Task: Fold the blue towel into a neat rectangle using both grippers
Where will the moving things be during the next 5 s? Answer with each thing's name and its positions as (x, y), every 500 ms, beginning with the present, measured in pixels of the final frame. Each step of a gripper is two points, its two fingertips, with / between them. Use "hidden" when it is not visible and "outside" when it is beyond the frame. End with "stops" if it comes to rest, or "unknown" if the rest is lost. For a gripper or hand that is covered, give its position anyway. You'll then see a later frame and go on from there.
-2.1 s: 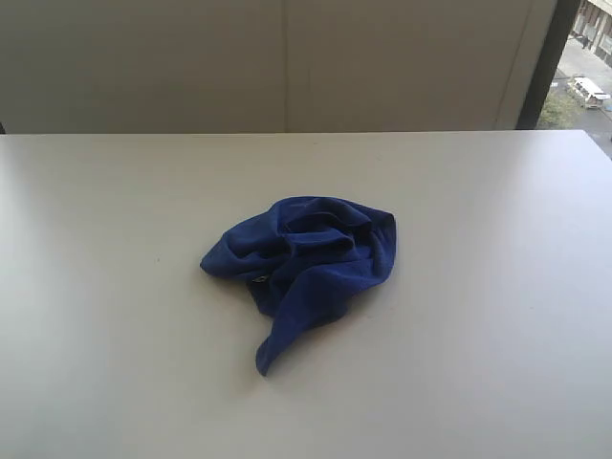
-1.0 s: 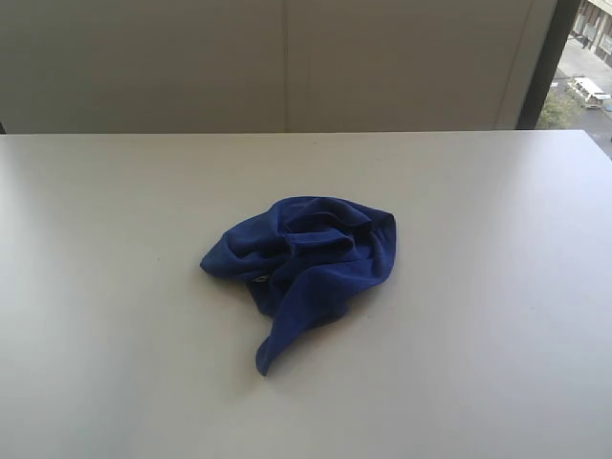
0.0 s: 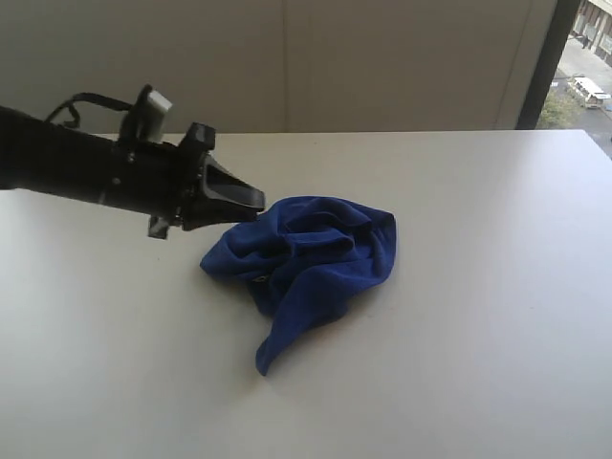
blue towel: (306, 265) (306, 265) (306, 265) (306, 265) (306, 265) (302, 260) (280, 240) (251, 239) (229, 235) (215, 228) (212, 227)
robot's left gripper: (254, 215)/(264, 203) (287, 243)/(311, 209) (279, 263)/(305, 228) (288, 236)/(310, 203) (297, 256)/(320, 227) (302, 224)/(304, 221) (216, 79)/(216, 77) (133, 127)/(134, 128) (108, 96)/(110, 98) stops
robot's right gripper: outside outside outside outside outside outside outside outside outside (434, 284)/(434, 284) (348, 300)/(348, 300)

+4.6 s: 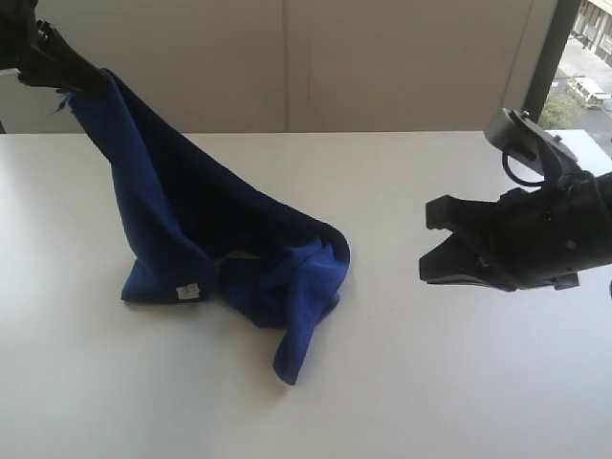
blue towel: (212, 227) (212, 227) (212, 228) (212, 228) (212, 228) (211, 227) (206, 227) (254, 199) (296, 180) (301, 247) (281, 245)
robot's left gripper: (107, 89)/(109, 91) (108, 92)/(110, 94) (108, 93)/(110, 95) (108, 93)/(110, 94) (108, 93)/(110, 94) (108, 93)/(110, 95) (94, 99)/(96, 101) (57, 50)/(60, 53) outside outside (58, 166)/(62, 168)
robot's right gripper: (421, 273)/(421, 273) (322, 309)/(322, 309) (297, 347)/(326, 348) (275, 336)/(305, 339) (279, 355)/(310, 357) (274, 346)/(297, 348) (342, 309)/(344, 309) (526, 162)/(528, 161) outside outside (511, 182)/(513, 181)

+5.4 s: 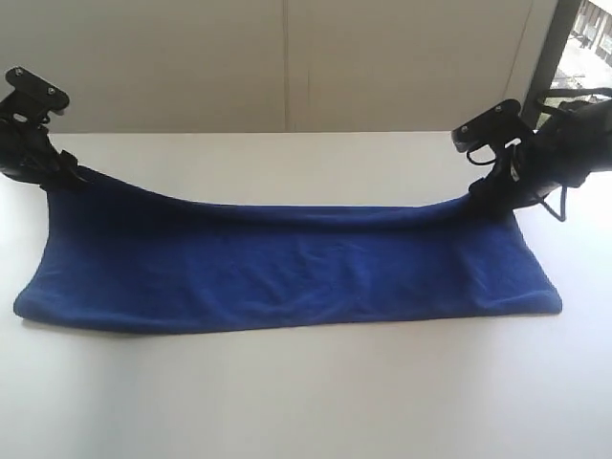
blue towel: (273, 261) (228, 238) (217, 233) (233, 239) (245, 245) (254, 253) (262, 262) stops
robot's left gripper: (40, 151)/(80, 174) (6, 79)/(62, 111) (14, 89)/(68, 121) (11, 92)/(66, 123) (15, 119)/(67, 148) outside/(54, 138) (14, 144)/(77, 179) (182, 213)/(185, 215) (278, 281)/(280, 283) (279, 290)/(280, 291) (281, 299)/(283, 300)
robot's right gripper: (481, 206)/(521, 185) (532, 135)/(587, 104) (478, 191)/(495, 187) (455, 288)/(455, 288) (506, 310)/(506, 310) (547, 324)/(547, 323) (553, 323)/(553, 323) (527, 311)/(528, 311) (516, 267)/(549, 260) (488, 243)/(511, 228) (485, 254)/(496, 248)

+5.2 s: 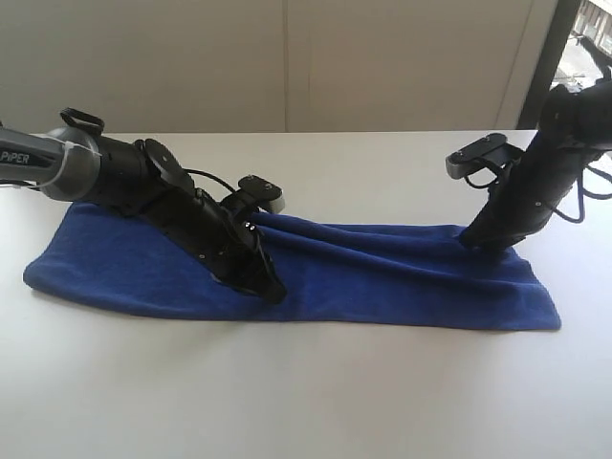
blue towel: (263, 264) (263, 265) (264, 265) (265, 265) (273, 263) (280, 260) (283, 257) (284, 258) (285, 256) (298, 263) (307, 267)
robot's left gripper: (281, 299)/(283, 301) (283, 306)/(284, 308) (282, 307)/(284, 308) (282, 308)/(284, 309) (282, 308)/(284, 309) (282, 308)/(284, 309) (282, 310)/(284, 311) (282, 313)/(284, 315) (267, 281)/(268, 283) (76, 220)/(78, 221) (46, 244)/(48, 245)
robot's right gripper: (485, 252)/(491, 248) (484, 252)/(493, 235) (482, 265)/(490, 248) (485, 246)/(486, 245) (475, 207)/(476, 205) (465, 195)/(466, 194) (464, 191)/(465, 190) (450, 170)/(485, 154) (493, 236)/(510, 232) (533, 333)/(533, 333) (595, 339)/(595, 339)

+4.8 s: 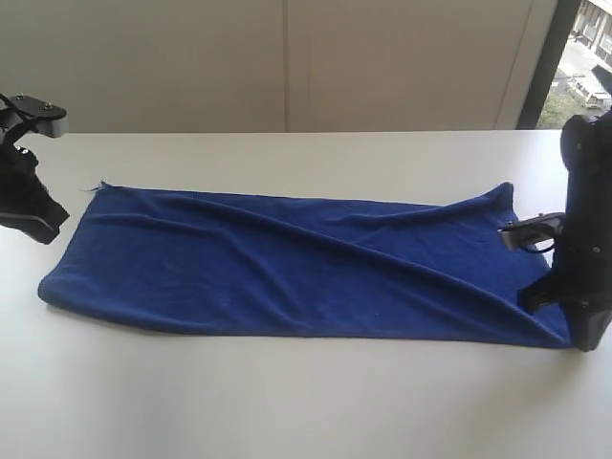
blue towel: (306, 267) (308, 267) (309, 267) (309, 267) (309, 267) (309, 267) (309, 267) (314, 267) (333, 265) stops
robot's left gripper: (48, 234)/(51, 235) (32, 253)/(35, 253) (15, 262)/(29, 253) (38, 277)/(65, 259) (36, 284)/(64, 271) (54, 283)/(79, 272) (57, 291)/(79, 281) (64, 302)/(80, 288) (96, 203)/(113, 185) (1, 160)/(2, 158) outside
robot's right gripper: (582, 350)/(582, 350) (435, 267)/(435, 267) (295, 259)/(295, 259) (305, 259)/(305, 259) (309, 263)/(309, 263) (235, 258)/(235, 258) (170, 271)/(170, 271) (174, 275)/(174, 275) (238, 215)/(238, 215) (155, 242)/(161, 231) (106, 264)/(127, 238)

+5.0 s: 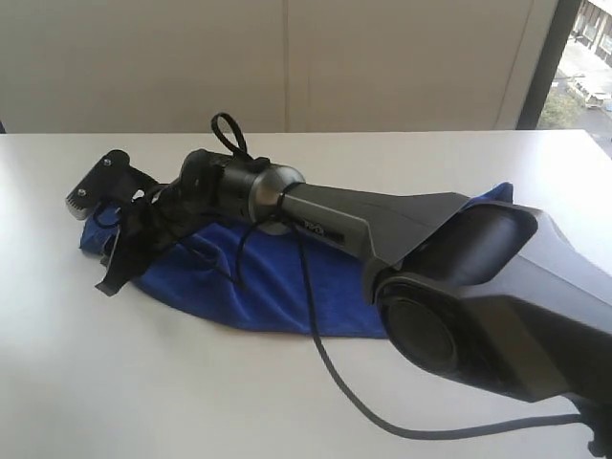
blue towel: (333, 265) (333, 265) (342, 264) (348, 266) (348, 266) (348, 266) (348, 266) (343, 266) (332, 266) (321, 267) (311, 268)
robot's left gripper: outside outside outside outside (150, 207)/(172, 194) (185, 220)/(208, 208) (205, 219)/(227, 208) (211, 222)/(230, 212) (216, 217)/(219, 216) (126, 262)/(131, 261) (55, 317)/(61, 317)
robot's right gripper: (106, 264)/(127, 238) (119, 274)/(132, 261) (156, 208)/(157, 208) (186, 244)/(215, 245) (232, 188)/(268, 182) (284, 179)/(319, 171) (287, 184)/(321, 176) (289, 191)/(323, 182) (289, 191)/(323, 182) (291, 194)/(325, 184) (293, 197)/(327, 187)

